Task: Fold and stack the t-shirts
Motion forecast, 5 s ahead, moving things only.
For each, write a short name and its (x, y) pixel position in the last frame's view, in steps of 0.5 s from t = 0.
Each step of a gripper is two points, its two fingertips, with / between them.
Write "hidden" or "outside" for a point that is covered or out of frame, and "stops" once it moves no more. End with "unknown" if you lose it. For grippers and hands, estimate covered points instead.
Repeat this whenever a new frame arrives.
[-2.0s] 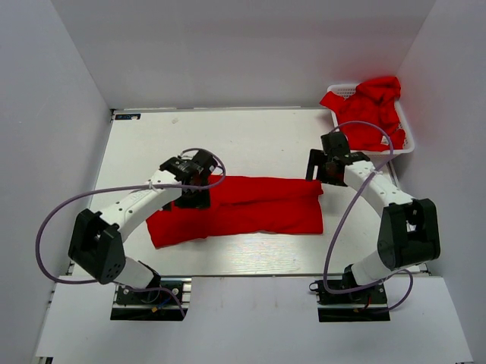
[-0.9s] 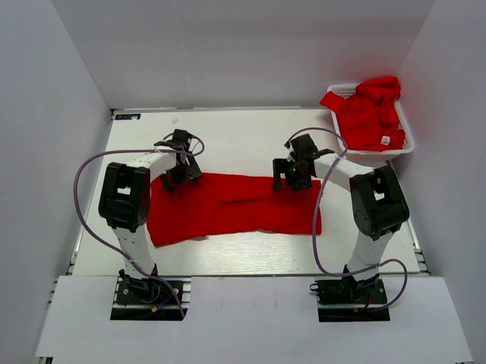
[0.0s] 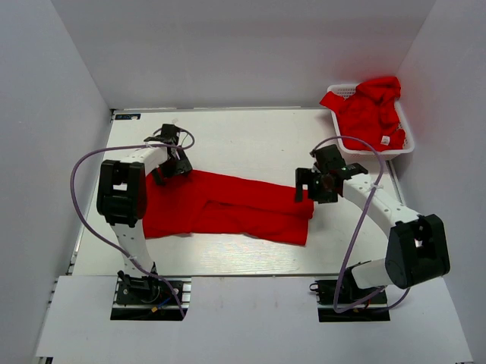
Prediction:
red t-shirt: (220, 206) (220, 206) (225, 198) (239, 176) (245, 171) (245, 171) (245, 171) (245, 171) (245, 171) (245, 166) (245, 160)
robot's left gripper: (164, 184)/(184, 176) (162, 177)/(183, 169) (172, 181)/(192, 173) (232, 125)/(248, 120) (243, 122)/(260, 119) (208, 84)/(233, 82) (198, 227)/(221, 228) (203, 232)/(225, 233) (215, 230)/(223, 231) (220, 231)/(220, 231) (224, 209)/(224, 209)
robot's right gripper: (295, 201)/(318, 201) (274, 191)/(293, 190) (275, 198)/(294, 196) (253, 218)/(265, 206) (251, 216)/(263, 202) (261, 205)/(281, 197) (273, 224)/(296, 223) (267, 227)/(288, 226) (272, 232)/(278, 231) (275, 233)/(275, 233) (271, 215)/(271, 215)

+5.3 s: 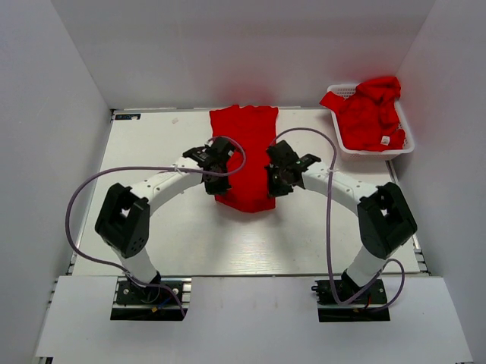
red t-shirt: (245, 158) (245, 152) (245, 147) (245, 146) (245, 146) (245, 146) (245, 146) (245, 146) (244, 148) (242, 157) (241, 161)
robot's left gripper: (223, 193)/(223, 193) (221, 165)/(221, 165) (221, 154)/(221, 154) (221, 150)/(221, 150) (207, 148)/(228, 143) (202, 162)/(223, 157) (204, 175)/(226, 172) (208, 174)/(223, 172) (220, 179)/(220, 179) (220, 193)/(220, 193) (216, 173)/(216, 173)
robot's right gripper: (270, 196)/(270, 196) (271, 161)/(271, 161) (273, 152)/(273, 152) (273, 148)/(273, 148) (262, 146)/(282, 145) (264, 157)/(284, 158) (267, 182)/(287, 184) (262, 181)/(280, 182) (268, 181)/(269, 181) (275, 194)/(275, 194) (273, 173)/(273, 173)

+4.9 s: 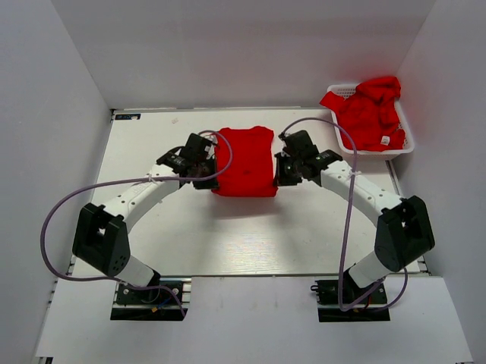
red t-shirt: (242, 162) (237, 155) (235, 149) (235, 147) (234, 147) (234, 147) (233, 147) (233, 147) (233, 147) (232, 146) (230, 144)
robot's left gripper: (217, 187)/(217, 187) (213, 146)/(213, 146) (207, 130)/(207, 130) (210, 126)/(210, 125) (195, 127)/(215, 121) (199, 124)/(220, 121) (197, 133)/(216, 130) (197, 131)/(216, 128) (194, 108)/(215, 104) (196, 131)/(215, 131) (196, 126)/(211, 127)
robot's right gripper: (274, 184)/(274, 184) (268, 142)/(268, 142) (266, 125)/(266, 125) (266, 122)/(266, 122) (256, 118)/(274, 117) (243, 126)/(260, 123) (240, 138)/(256, 135) (243, 135)/(258, 134) (249, 116)/(266, 113) (270, 139)/(290, 136) (274, 140)/(295, 136)

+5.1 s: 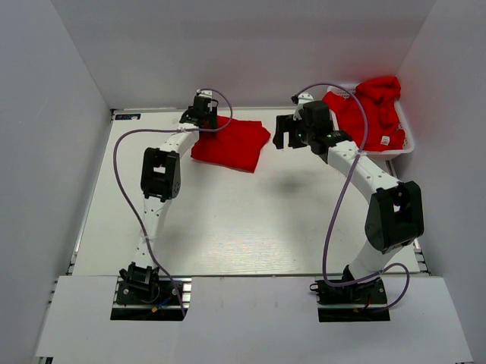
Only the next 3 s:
red t-shirt: (230, 143) (222, 144) (188, 143) (151, 132) (147, 133) stops
robot's left gripper: (197, 127)/(211, 128) (200, 132)/(200, 132) (165, 130)/(165, 130) (129, 108)/(129, 108) (119, 116)/(123, 116) (115, 110)/(136, 108) (177, 123)/(198, 121)
robot's right gripper: (275, 140)/(296, 137) (278, 141)/(300, 138) (280, 142)/(301, 139) (278, 138)/(300, 135) (277, 135)/(299, 133) (276, 136)/(298, 133) (280, 154)/(301, 153)

